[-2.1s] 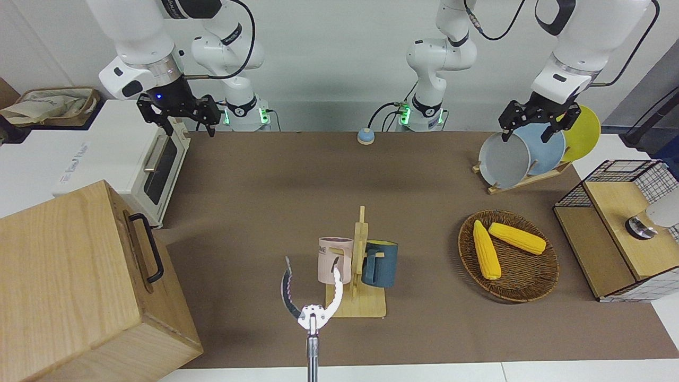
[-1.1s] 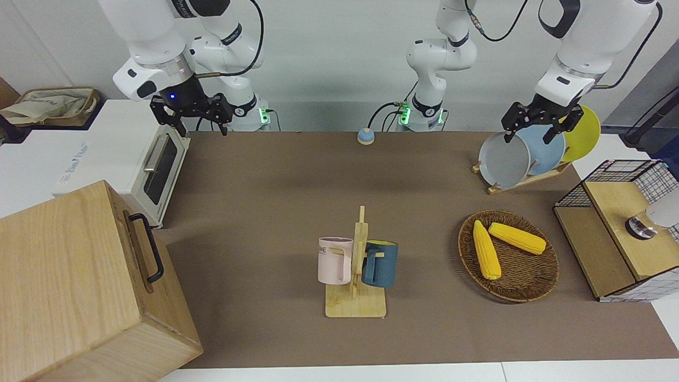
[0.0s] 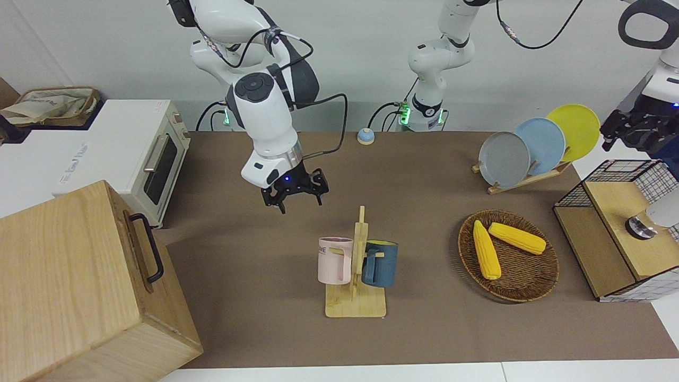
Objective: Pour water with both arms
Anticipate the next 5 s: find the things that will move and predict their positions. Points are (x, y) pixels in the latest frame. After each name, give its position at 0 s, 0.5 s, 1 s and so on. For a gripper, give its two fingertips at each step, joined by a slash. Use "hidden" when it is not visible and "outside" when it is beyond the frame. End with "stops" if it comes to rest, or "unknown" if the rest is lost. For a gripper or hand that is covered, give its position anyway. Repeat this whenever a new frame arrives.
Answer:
pink mug: (335, 260) (335, 260) (334, 262) (333, 264) (330, 264) (326, 261) (304, 258) (288, 236) (302, 202) (345, 187) (378, 183)
white bottle with metal cap: (659, 215) (659, 215) (659, 215) (659, 215) (659, 215) (659, 215) (659, 215) (657, 213) (660, 194) (654, 165) (632, 140)
left gripper: (283, 213)/(320, 205) (292, 243)/(329, 234) (299, 255)/(327, 243) (307, 257)/(322, 248) (311, 255)/(315, 249) (306, 252)/(310, 246) (285, 248)/(291, 242) (271, 228)/(277, 222) (286, 196)/(293, 191) (330, 179)/(337, 174) (365, 176)/(373, 173)
right gripper: (606, 150)/(643, 152) (633, 165)/(665, 164) (651, 187)/(673, 180) (656, 202)/(674, 194) (657, 211)/(671, 203) (659, 215)/(668, 206) (661, 216)/(667, 207) (658, 214)/(666, 205) (664, 196)/(672, 186) (659, 165)/(668, 156) (625, 146)/(645, 136)

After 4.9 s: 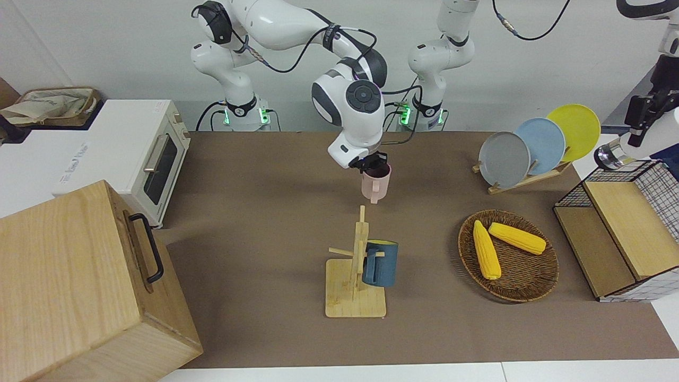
pink mug: (376, 181) (394, 189) (399, 198) stops
white bottle with metal cap: (639, 141) (590, 136) (537, 137) (497, 141) (460, 146) (436, 148) (420, 150) (412, 155) (408, 158) stops
left gripper: (363, 175)/(370, 172) (382, 182)/(389, 179) (378, 187)/(402, 189) (319, 175)/(352, 177) (253, 162)/(292, 163) (195, 158)/(236, 160) (179, 154)/(220, 157) (174, 148)/(216, 151) stops
right gripper: (633, 146)/(651, 136) (574, 145)/(603, 135) (521, 144)/(549, 137) (482, 147)/(509, 141) (447, 150)/(473, 146) (422, 151)/(448, 148) (407, 152)/(432, 149) (399, 157)/(424, 154) (394, 160)/(421, 158) stops

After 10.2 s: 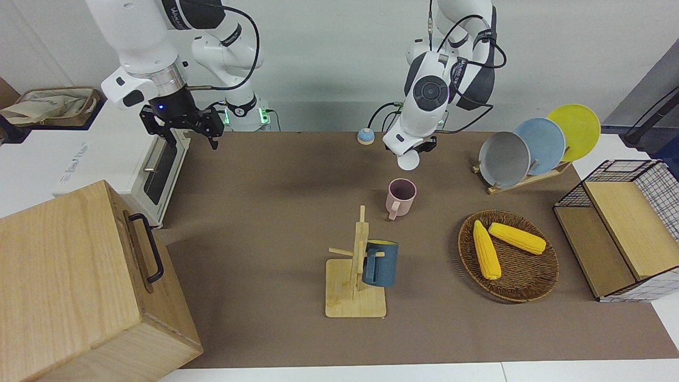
white bottle with metal cap: (406, 157) (404, 155) (404, 154) (429, 154) (491, 149) (572, 146) (631, 161) (662, 185) (665, 204) (663, 212) (662, 212)
right gripper: (394, 155)/(420, 155) (391, 155)/(418, 155) (391, 156)/(418, 154) (415, 158)/(442, 153) (476, 156)/(503, 148) (556, 155)/(585, 144) (624, 166)/(645, 155) (665, 185)/(675, 175) (670, 201)/(677, 192) (667, 208)/(676, 199) (665, 208)/(675, 199)

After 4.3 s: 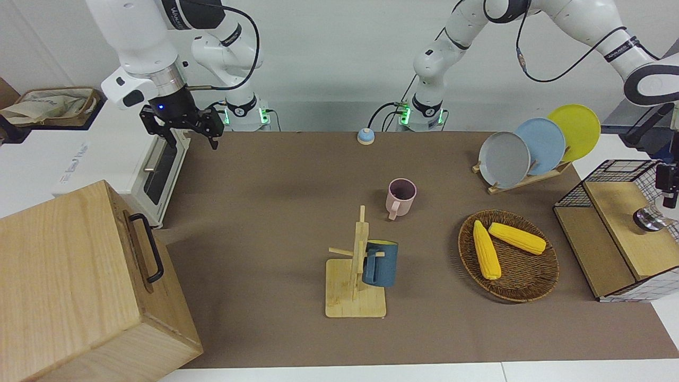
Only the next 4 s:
right gripper: (668, 208)/(676, 198) (666, 208)/(675, 199) (664, 208)/(675, 199) (660, 203)/(676, 196) (651, 189)/(676, 184) (634, 173)/(667, 171) (612, 157)/(649, 157) (588, 152)/(626, 152) (557, 149)/(595, 149)

